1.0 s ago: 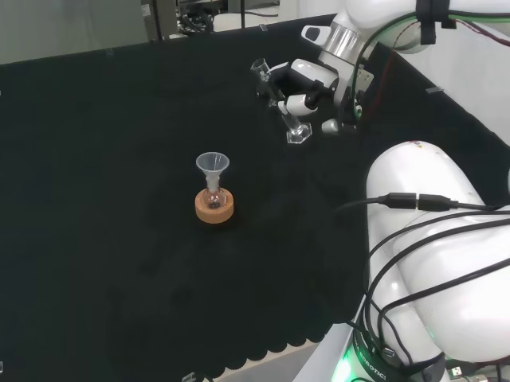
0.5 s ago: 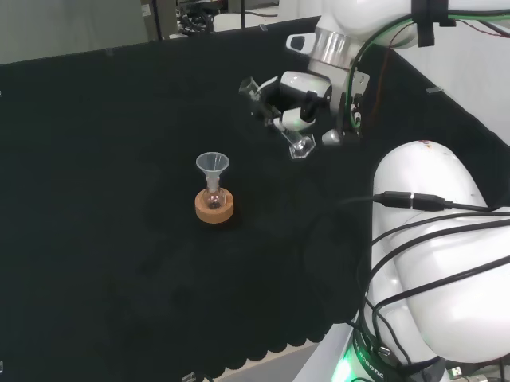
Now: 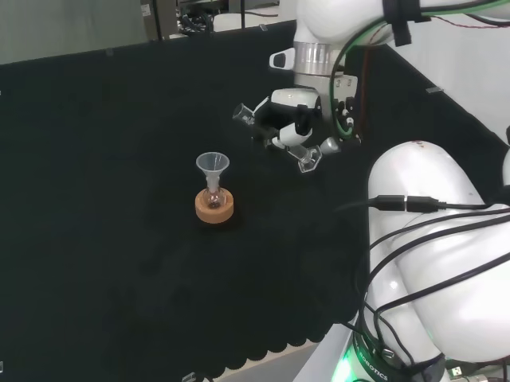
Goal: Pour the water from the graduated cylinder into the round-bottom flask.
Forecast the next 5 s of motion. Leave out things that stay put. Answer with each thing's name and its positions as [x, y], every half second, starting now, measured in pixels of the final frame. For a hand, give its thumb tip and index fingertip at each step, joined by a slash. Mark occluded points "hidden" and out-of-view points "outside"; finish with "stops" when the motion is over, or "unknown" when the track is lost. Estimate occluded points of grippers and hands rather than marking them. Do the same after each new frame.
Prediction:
clear glass graduated cylinder: [276, 136] [275, 143] [275, 147] [274, 150] [273, 152] [272, 152] [272, 149] [272, 147] [272, 145] [268, 146] [267, 146]
white and black robot hand: [275, 142]/[257, 134] [272, 150]/[257, 142] [270, 154]/[256, 146] [269, 158]/[254, 148] [267, 161]/[253, 149] [266, 161]/[252, 149] [266, 158]/[252, 148] [266, 157]/[251, 148] [265, 155]/[250, 147] [260, 157]/[246, 148] [260, 158]/[245, 149]

